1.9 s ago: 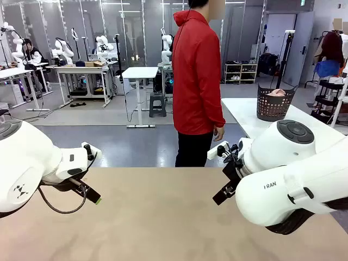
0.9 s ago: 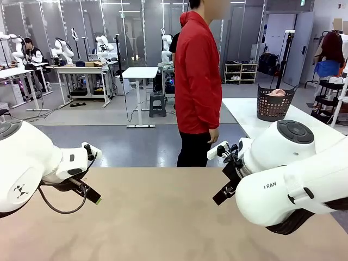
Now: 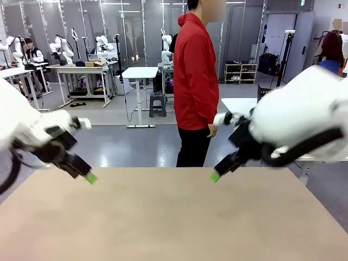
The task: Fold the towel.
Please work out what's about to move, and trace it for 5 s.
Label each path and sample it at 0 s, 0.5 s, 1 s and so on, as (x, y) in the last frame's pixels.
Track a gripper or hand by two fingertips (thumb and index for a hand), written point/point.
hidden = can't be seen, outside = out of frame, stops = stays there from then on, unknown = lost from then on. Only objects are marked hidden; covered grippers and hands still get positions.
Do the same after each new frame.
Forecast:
black perforated basket: (275, 104) (275, 104) (275, 104) (275, 104) (276, 104) (281, 107) (262, 111) (233, 125) (242, 147) (256, 160) (263, 163)
pink towel: hidden (275, 102) (275, 102) (275, 102) (276, 103) (281, 106) (262, 113) (232, 127) (242, 147) (254, 160) (258, 169)
hand on the left: (216, 133)/(211, 137) (216, 134)/(211, 139) (216, 136)/(210, 141) (223, 136)/(217, 141) (237, 126)/(233, 130) (237, 119)/(236, 126) (233, 103)/(236, 120) (209, 102)/(211, 125) (217, 117)/(216, 139) (241, 120)/(243, 131) (258, 145)/(256, 152)
hand on the right: outside outside outside (227, 103)/(226, 110) (256, 79)/(255, 90) (267, 85)/(265, 94) (258, 90)/(256, 97) (240, 100)/(245, 105) (257, 117)/(264, 124) (271, 130)/(282, 134) (271, 136)/(282, 136)
robot's left gripper: (96, 185)/(80, 179) (19, 144)/(26, 156) outside outside outside stops
robot's right gripper: (229, 175)/(211, 184) (275, 147)/(276, 139) (347, 155)/outside outside outside stops

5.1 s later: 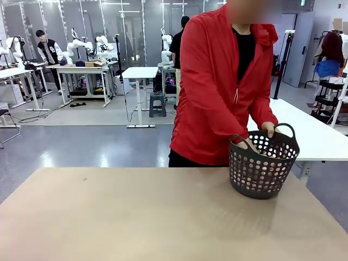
pink towel: (258, 171) (253, 95) (207, 153) (174, 207) (176, 198) (181, 178) (181, 167) (174, 162) (168, 161) (162, 165) (160, 164)
hand on the left: (259, 154)/(256, 162) (214, 85)/(210, 97) (189, 119)/(183, 130) (172, 158)/(164, 166) (169, 141)/(164, 149) (173, 129)/(166, 139) (153, 148)/(144, 160) (119, 130)/(121, 139) (105, 120)/(107, 129) (102, 116)/(100, 125) (100, 110)/(93, 118)
hand on the right: (270, 137)/(279, 136) (271, 138)/(278, 135) (279, 132)/(291, 133) (264, 113)/(275, 120) (215, 97)/(217, 106) (188, 102)/(183, 109) (192, 101)/(185, 107) (204, 107)/(199, 115) (211, 110)/(208, 120) (215, 112)/(215, 122) (219, 112)/(220, 122)

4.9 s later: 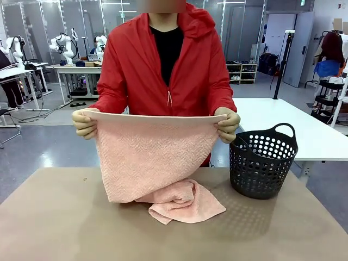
pink towel: (159, 165) (162, 160) (165, 158) (166, 158) (167, 159) (167, 157) (166, 156) stops
hand on the left: (99, 111)/(92, 120) (102, 104)/(97, 112) (103, 101)/(99, 108) (104, 101)/(100, 109) (104, 102)/(100, 110) (105, 100)/(100, 108) (105, 99)/(101, 106) (105, 99)/(101, 105) (103, 98)/(100, 104) stops
hand on the right: (217, 113)/(218, 123) (226, 109)/(227, 119) (232, 107)/(233, 117) (235, 107)/(235, 117) (237, 106)/(237, 116) (237, 105)/(237, 115) (236, 104)/(237, 113) (236, 102)/(236, 111) (234, 101)/(235, 109) stops
robot's left gripper: outside outside outside outside/(12, 106) outside/(14, 104) (50, 104)/(57, 77) (101, 97)/(106, 73) (116, 112)/(121, 91) (117, 121)/(123, 102) (118, 122)/(119, 120) (120, 117)/(121, 116)
robot's right gripper: outside outside (309, 89)/(322, 106) (293, 89)/(306, 110) (287, 85)/(300, 108) (248, 66)/(257, 91) (236, 66)/(244, 88) (223, 82)/(228, 103) (214, 100)/(218, 118) (211, 119)/(211, 123) (211, 118)/(211, 119)

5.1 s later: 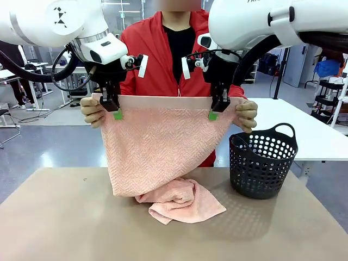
pink towel: (166, 153) (166, 153) (166, 153) (167, 152) (170, 149) (170, 137) (169, 162) (169, 161) (169, 161) (168, 158) (167, 149)
hand on the left: (101, 97)/(98, 103) (107, 110)/(104, 117) (113, 133)/(110, 142) (123, 182)/(119, 197) outside outside outside outside outside outside outside
hand on the right: (235, 101)/(235, 107) (230, 109)/(230, 117) (219, 127)/(217, 135) (190, 169)/(186, 178) outside outside outside outside outside outside outside

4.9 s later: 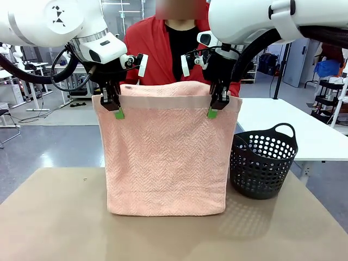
hand on the left: outside (113, 83)/(108, 92) (95, 99)/(85, 111) (99, 98)/(103, 109) (102, 97)/(102, 104) (103, 96)/(101, 101) (103, 95)/(100, 100) (103, 94)/(98, 99) (102, 95)/(97, 100) (101, 97)/(96, 102) (99, 98)/(95, 103)
hand on the right: outside (223, 84)/(227, 93) (233, 97)/(241, 108) (230, 95)/(230, 99) (230, 95)/(230, 99) (230, 95)/(231, 98) (230, 94)/(231, 96) (229, 92)/(231, 95) (230, 94)/(232, 96) stops
robot's left gripper: (121, 117)/(121, 117) (121, 117)/(121, 117) (121, 117)/(121, 117) (121, 117)/(121, 117) (119, 121)/(122, 111) (116, 110)/(119, 97) (108, 88)/(111, 64) (112, 97)/(116, 74) (117, 98)/(121, 78) (117, 110)/(123, 94) (120, 111)/(122, 106)
robot's right gripper: (210, 117)/(210, 118) (210, 117)/(210, 118) (210, 117)/(210, 118) (210, 117)/(210, 118) (210, 114)/(211, 120) (212, 92)/(214, 109) (218, 69)/(220, 93) (216, 76)/(218, 100) (211, 79)/(213, 100) (211, 92)/(213, 110) (210, 109)/(210, 111)

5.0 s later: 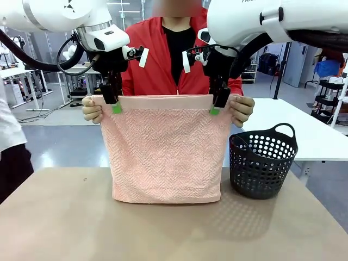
pink towel: (166, 147) (166, 147) (166, 147) (166, 145) (167, 139) (167, 133) (168, 125) stops
hand on the left: (99, 98)/(95, 103) (105, 107)/(102, 114) (110, 117)/(109, 125) (114, 123)/(113, 132) outside outside outside (107, 90)/(98, 101) (103, 92)/(102, 102) (101, 94)/(106, 102) (101, 94)/(107, 102)
hand on the right: (230, 96)/(233, 98) (225, 110)/(226, 115) (220, 124)/(218, 131) (218, 132)/(215, 141) (219, 131)/(218, 140) (219, 130)/(221, 139) (220, 130)/(223, 139) (229, 90)/(234, 100) (229, 91)/(234, 103) (229, 92)/(228, 101) (228, 92)/(225, 99)

